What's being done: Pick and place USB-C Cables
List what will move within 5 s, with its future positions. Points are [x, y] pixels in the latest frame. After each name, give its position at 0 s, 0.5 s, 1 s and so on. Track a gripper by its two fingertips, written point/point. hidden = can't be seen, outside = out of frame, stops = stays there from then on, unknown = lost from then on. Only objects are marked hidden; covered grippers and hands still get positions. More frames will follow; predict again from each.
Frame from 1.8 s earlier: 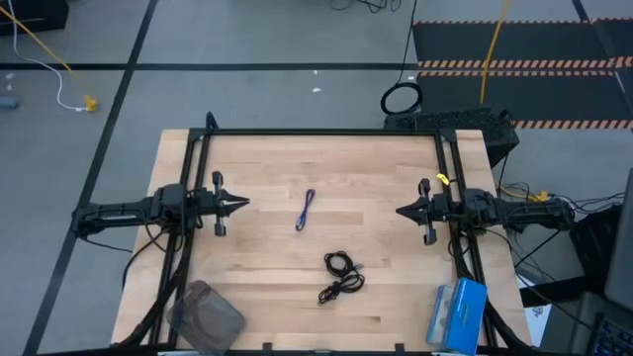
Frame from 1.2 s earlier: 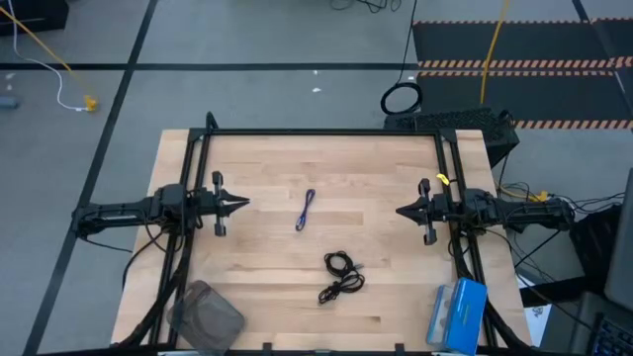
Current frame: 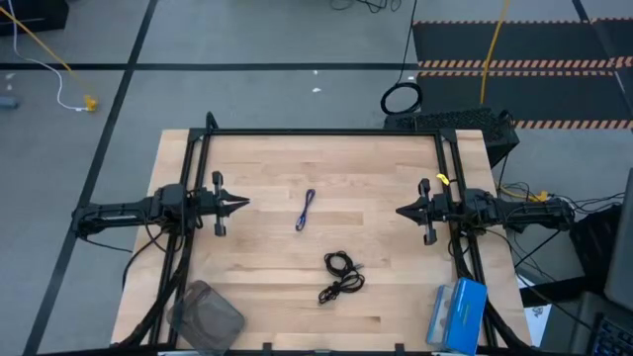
robot's left gripper: [249, 201]/[250, 203] [249, 200]/[249, 202] [249, 199]/[249, 201] [247, 202]/[247, 204] [238, 194]/[238, 195] [228, 184]/[228, 184] [218, 173]/[218, 173] [223, 174]/[223, 174] [225, 171]/[225, 172] [238, 177]/[238, 178] [267, 212]/[266, 213]
robot's right gripper: [396, 212]/[396, 212] [396, 212]/[396, 212] [396, 212]/[396, 212] [396, 209]/[396, 209] [396, 207]/[396, 207] [396, 207]/[396, 207] [396, 208]/[396, 208] [401, 204]/[401, 204] [405, 189]/[405, 189] [401, 172]/[401, 172] [382, 189]/[382, 189]

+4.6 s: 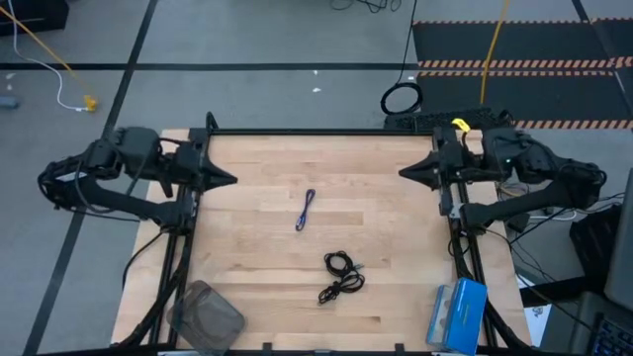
black figure-eight bundled cable: [341, 288] [341, 288] [341, 288] [341, 288] [341, 288] [343, 288] [342, 288] [339, 290] [311, 279] [258, 282] [236, 294]
robot's left gripper: [239, 180]/[239, 181] [276, 221]/[276, 223] [310, 260]/[309, 263] [327, 278]/[326, 291] [324, 283]/[326, 301] [330, 288]/[332, 305] [330, 291]/[330, 296] [322, 289]/[322, 291] [290, 278]/[290, 280] [234, 278]/[234, 280] [200, 302]/[200, 304]
robot's right gripper: [398, 173]/[398, 173] [377, 195]/[377, 195] [365, 211]/[365, 211] [365, 215]/[365, 215] stops

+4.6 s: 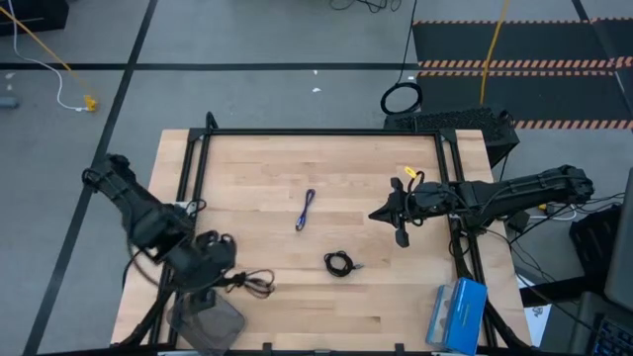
black figure-eight bundled cable: [247, 283] [233, 297] [219, 312] [212, 320] stops
robot's left gripper: [225, 283]/[225, 284] [195, 306]/[194, 308] [183, 319]/[183, 321] [188, 318]/[188, 320] [193, 318]/[193, 321] [196, 321]/[196, 323] [197, 318]/[196, 322] [191, 315]/[189, 325] [195, 293]/[195, 303] [254, 232]/[254, 242] [285, 248]/[283, 258]
robot's right gripper: [367, 216]/[367, 216] [367, 215]/[367, 215] [365, 214]/[365, 214] [365, 214]/[365, 214] [365, 214]/[365, 214] [365, 213]/[365, 213] [365, 213]/[365, 213] [364, 213]/[364, 213] [360, 216]/[360, 216] [340, 247]/[340, 244] [334, 269]/[334, 262]

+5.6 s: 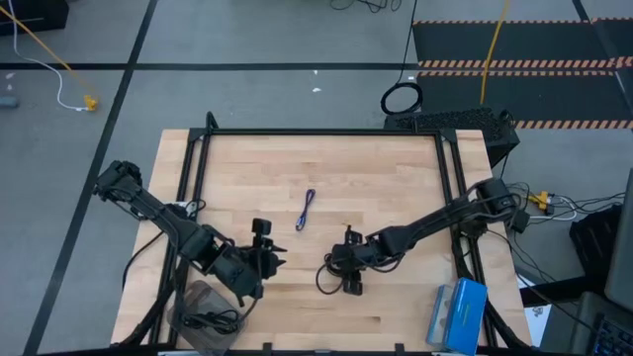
black round coiled cable: [339, 264] [340, 263] [341, 263] [341, 262] [355, 258] [367, 252] [369, 252] [360, 262] [350, 271] [335, 276] [319, 281]
robot's left gripper: [287, 251]/[286, 261] [290, 252]/[288, 262] [290, 252]/[288, 262] [290, 252]/[289, 262] [295, 255]/[294, 265] [295, 255]/[294, 265] [296, 256]/[296, 266] [301, 258]/[300, 269] [312, 264]/[310, 276] [321, 260]/[318, 285] [330, 279]/[324, 297]
robot's right gripper: [333, 275]/[334, 263] [334, 275]/[334, 265] [334, 272]/[334, 271] [338, 274]/[338, 273] [353, 273]/[353, 272] [369, 265]/[369, 263] [374, 266]/[374, 265] [377, 270]/[377, 268] [354, 287]/[354, 285] [329, 296]/[328, 294] [323, 293]/[322, 292]

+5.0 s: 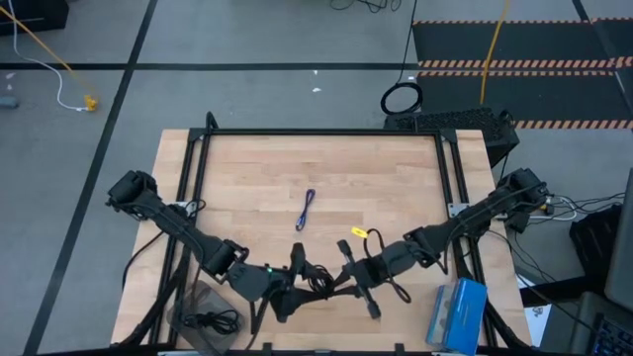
black round coiled cable: [319, 281] [319, 286] [319, 290] [320, 290] [314, 289] [282, 294] hidden hidden hidden hidden hidden
robot's left gripper: [330, 279]/[324, 297] [328, 290]/[324, 300] [327, 294]/[324, 300] [326, 295]/[325, 298] [321, 293]/[320, 296] [293, 295]/[292, 299] [247, 302]/[246, 306] [211, 303]/[209, 307] [195, 304]/[194, 308] [200, 312]/[199, 316] [212, 326]/[211, 329]
robot's right gripper: [323, 293]/[322, 292] [326, 298]/[325, 297] [326, 299]/[326, 298] [327, 301]/[325, 296] [338, 297]/[333, 284] [359, 291]/[355, 277] [365, 291]/[362, 278] stops

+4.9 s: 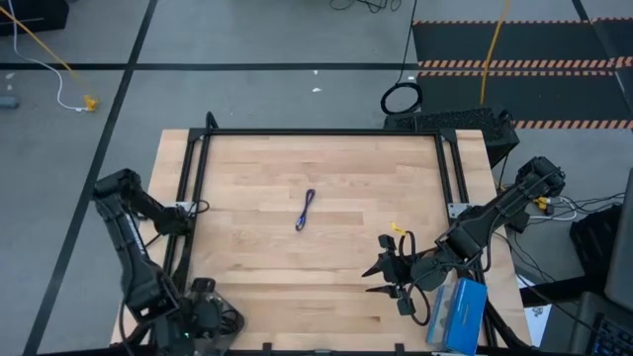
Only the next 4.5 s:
robot's left gripper: [212, 326]/[211, 330] [216, 331]/[215, 334] [216, 330]/[214, 334] [217, 329]/[215, 335] [222, 324]/[219, 334] [222, 319]/[219, 329] [222, 313]/[220, 318] [221, 306]/[220, 311] [223, 304]/[221, 316] [253, 272]/[252, 284]
robot's right gripper: [365, 291]/[362, 277] [365, 291]/[362, 277] [365, 291]/[362, 277] [365, 291]/[362, 277] [365, 291]/[362, 277] [365, 290]/[362, 277] [365, 290]/[362, 277] [365, 290]/[362, 277] [361, 282]/[359, 269] [358, 276]/[356, 263]

